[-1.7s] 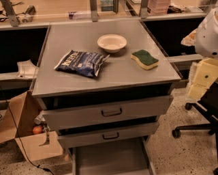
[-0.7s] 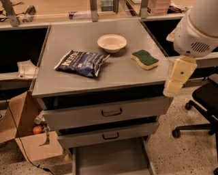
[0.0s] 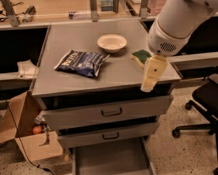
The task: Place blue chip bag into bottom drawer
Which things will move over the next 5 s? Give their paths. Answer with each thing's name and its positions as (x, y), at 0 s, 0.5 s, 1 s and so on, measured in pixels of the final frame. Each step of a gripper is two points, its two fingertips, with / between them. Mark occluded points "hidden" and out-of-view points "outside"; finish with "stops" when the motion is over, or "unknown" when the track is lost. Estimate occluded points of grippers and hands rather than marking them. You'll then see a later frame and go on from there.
robot gripper: (146, 90)/(150, 39) (137, 85)/(141, 37) (128, 79)/(133, 35) (116, 77)/(121, 35) (105, 75)/(110, 35) (100, 75)/(106, 35) (96, 74)/(102, 35) (93, 73)/(99, 35) (88, 70)/(92, 35) (85, 69)/(89, 36) (83, 71)/(88, 40)

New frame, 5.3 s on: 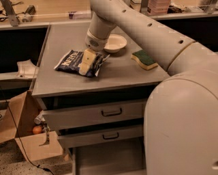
blue chip bag: (82, 64) (82, 63) (81, 61) (82, 60) (84, 59) (86, 58) (87, 57) (87, 58) (89, 61) (94, 70) (102, 78)
robot gripper: (82, 74)/(87, 44) (83, 72)/(87, 50) (84, 68)/(86, 57) (85, 66)/(86, 61) (88, 64)/(88, 59) (90, 63)/(91, 59) (93, 63)/(94, 58) (93, 63)/(93, 59) (95, 66)/(95, 62) (100, 75)/(100, 71) (107, 84)/(107, 79)

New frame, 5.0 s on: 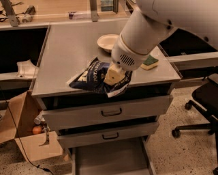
blue chip bag: (102, 78) (104, 85) (107, 92) (109, 99) (110, 107) (110, 109) (113, 116) (118, 128) (118, 132) (119, 137) (119, 138)
robot gripper: (107, 84)/(107, 79) (109, 91)/(110, 86) (112, 97)/(112, 93) (114, 105)/(114, 100) (115, 112)/(115, 108) (115, 115)/(115, 110) (118, 122)/(118, 117) (123, 134)/(123, 130) (122, 138)/(122, 134) (123, 142)/(123, 138) (123, 144)/(123, 139)

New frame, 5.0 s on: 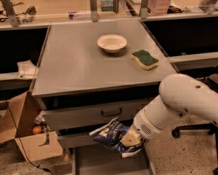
blue chip bag: (119, 138) (120, 143) (121, 147) (119, 154) (117, 158) (115, 160) (114, 162) (114, 163) (113, 165) (113, 167) (114, 168)
robot gripper: (123, 144)/(123, 139) (124, 149)/(124, 145) (124, 152)/(124, 148) (121, 159)/(121, 156) (119, 163)/(119, 159) (117, 165)/(117, 161) (115, 167)/(115, 163) (115, 168)/(115, 165) (113, 170)/(113, 166) (113, 171)/(113, 168) (114, 172)/(114, 169)

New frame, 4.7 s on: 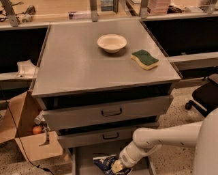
blue chip bag: (113, 167) (114, 168) (113, 170) (111, 171) (108, 172) (106, 173) (105, 174) (104, 174) (104, 174) (106, 174) (107, 174)
robot gripper: (113, 171)/(113, 168) (114, 172)/(114, 169) (113, 173)/(113, 170) (111, 174)/(111, 171) (108, 174)/(108, 172) (106, 174)/(106, 173) (104, 174)/(104, 173) (104, 174)/(104, 173) (104, 174)/(104, 173) (101, 174)/(103, 171) (98, 174)/(103, 169)

